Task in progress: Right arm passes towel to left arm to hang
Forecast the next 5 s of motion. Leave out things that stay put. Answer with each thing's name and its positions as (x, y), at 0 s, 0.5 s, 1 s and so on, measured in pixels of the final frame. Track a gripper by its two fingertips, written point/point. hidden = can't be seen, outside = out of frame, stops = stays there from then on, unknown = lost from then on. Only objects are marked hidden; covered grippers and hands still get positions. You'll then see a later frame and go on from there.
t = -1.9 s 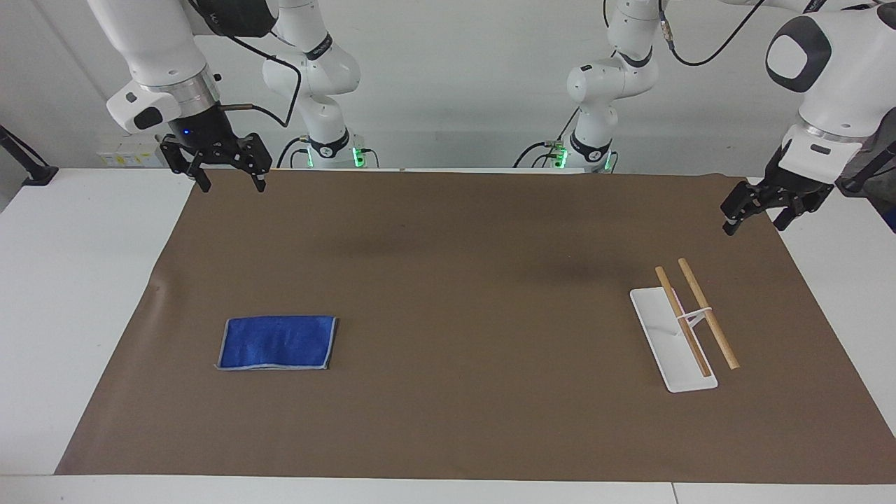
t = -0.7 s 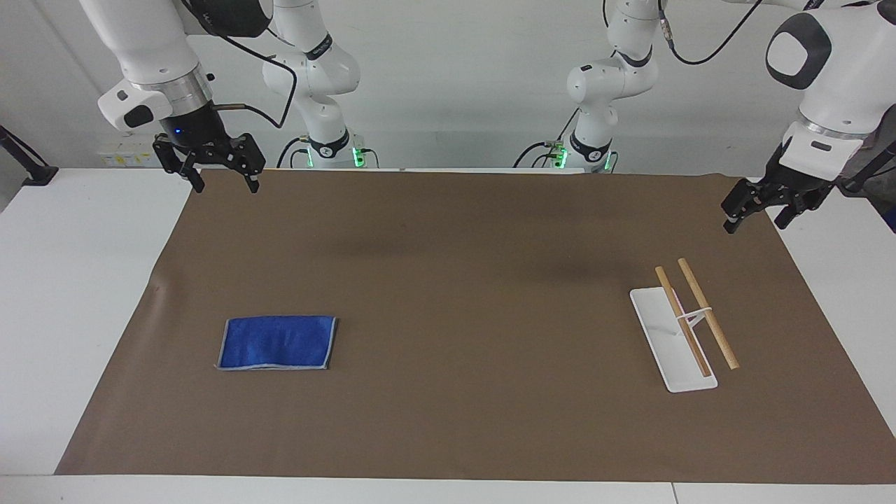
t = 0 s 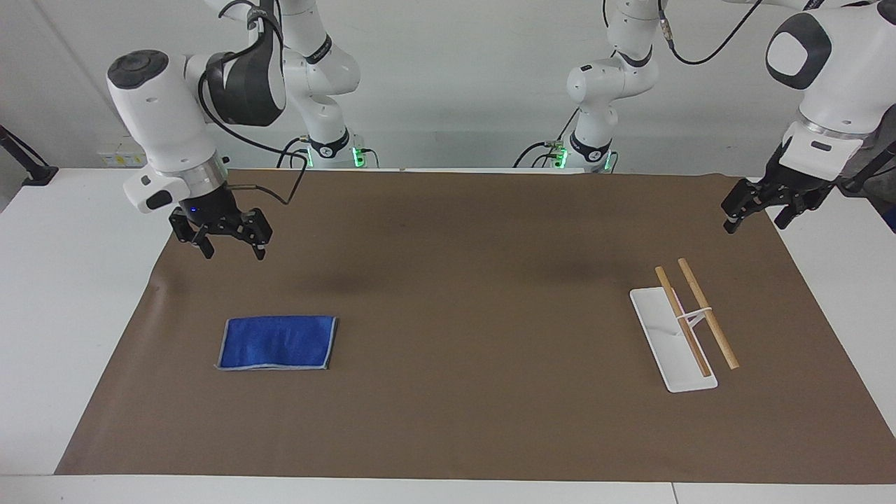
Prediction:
blue towel: (277, 343) (277, 343) (278, 343) (281, 345) (283, 348) (308, 336) (372, 308) (449, 277) (495, 259) (509, 256) (510, 257)
robot's left gripper: (732, 229)/(779, 225) (732, 229)/(779, 225) (732, 229)/(779, 225) (732, 229)/(779, 225) (732, 229)/(779, 225) (733, 230)/(779, 224) (736, 234)/(776, 222) (738, 234)/(778, 222) (728, 234)/(769, 223) (687, 247)/(721, 242) (654, 260)/(665, 252)
robot's right gripper: (213, 256)/(260, 257) (230, 310)/(273, 312) (248, 332)/(288, 334) (263, 346)/(300, 346) (279, 347)/(284, 347) (296, 330)/(298, 330) (363, 299)/(365, 298) (439, 271)/(441, 271) (495, 252)/(497, 252) stops

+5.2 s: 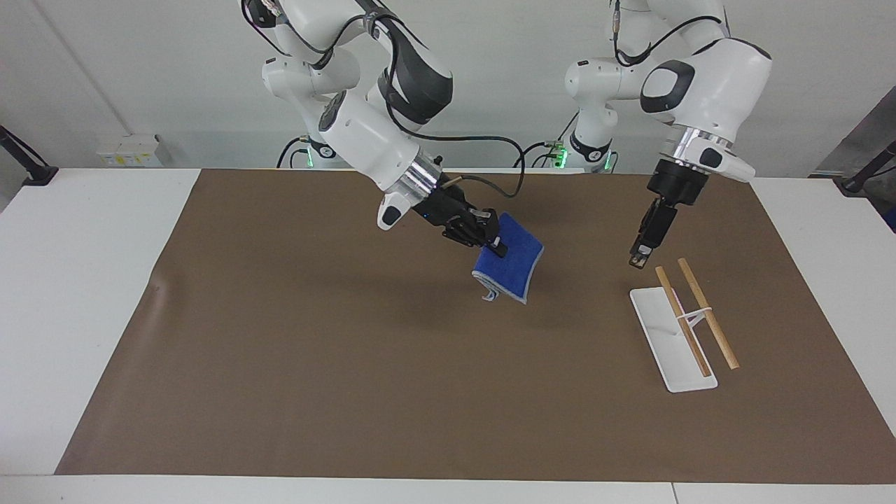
blue towel: (510, 258) (508, 259) (506, 259) (505, 259) (504, 260) (501, 260) (524, 269) (588, 293) (652, 304) (697, 310) (712, 314)
robot's left gripper: (640, 266)/(640, 255) (607, 270)/(597, 256) (565, 271)/(551, 259) (551, 272)/(536, 261) (543, 275)/(535, 269) (533, 271)/(533, 271) (546, 277)/(546, 276) (608, 296)/(608, 295) (691, 302)/(691, 302) (773, 299)/(772, 298) (787, 297)/(787, 297)
robot's right gripper: (502, 253)/(503, 253) (500, 254)/(502, 254) (500, 254)/(501, 254) (499, 255)/(501, 255) (493, 256)/(495, 255) (493, 255)/(495, 255) (490, 254)/(496, 253) (396, 260)/(432, 259) (321, 246)/(364, 252) (307, 243)/(351, 250) (276, 233)/(322, 238)

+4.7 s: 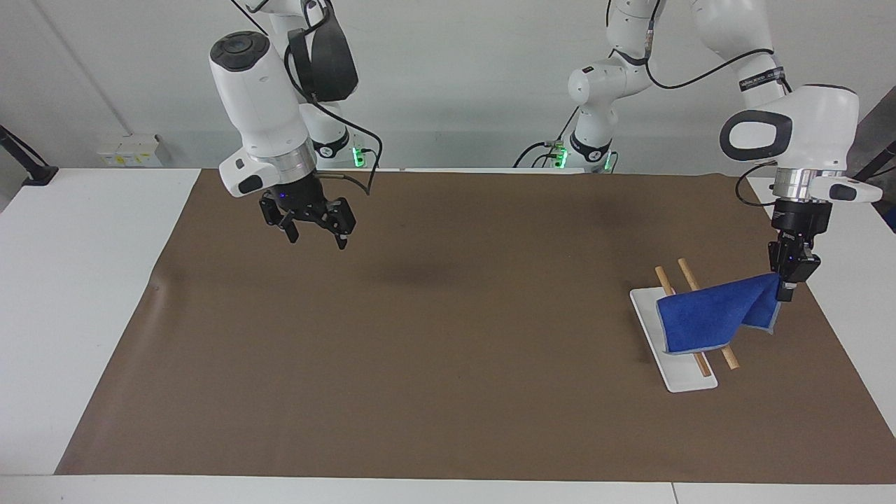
blue towel: (714, 314) (710, 314) (701, 317) (693, 322) stops
robot's left gripper: (785, 299)/(784, 298) (778, 297)/(778, 296) (752, 296)/(751, 296) (749, 299)/(745, 293) (765, 300)/(749, 282) (758, 293)/(751, 274) (760, 257)/(768, 238) (724, 239)/(757, 223) (670, 221)/(714, 213) (685, 208)/(734, 203) (683, 208)/(733, 204)
robot's right gripper: (297, 239)/(342, 245) (263, 225)/(311, 230) (250, 208)/(297, 215) (238, 207)/(283, 215) (235, 207)/(281, 215) (233, 207)/(279, 215) (233, 206)/(278, 214) (231, 203)/(278, 208) stops

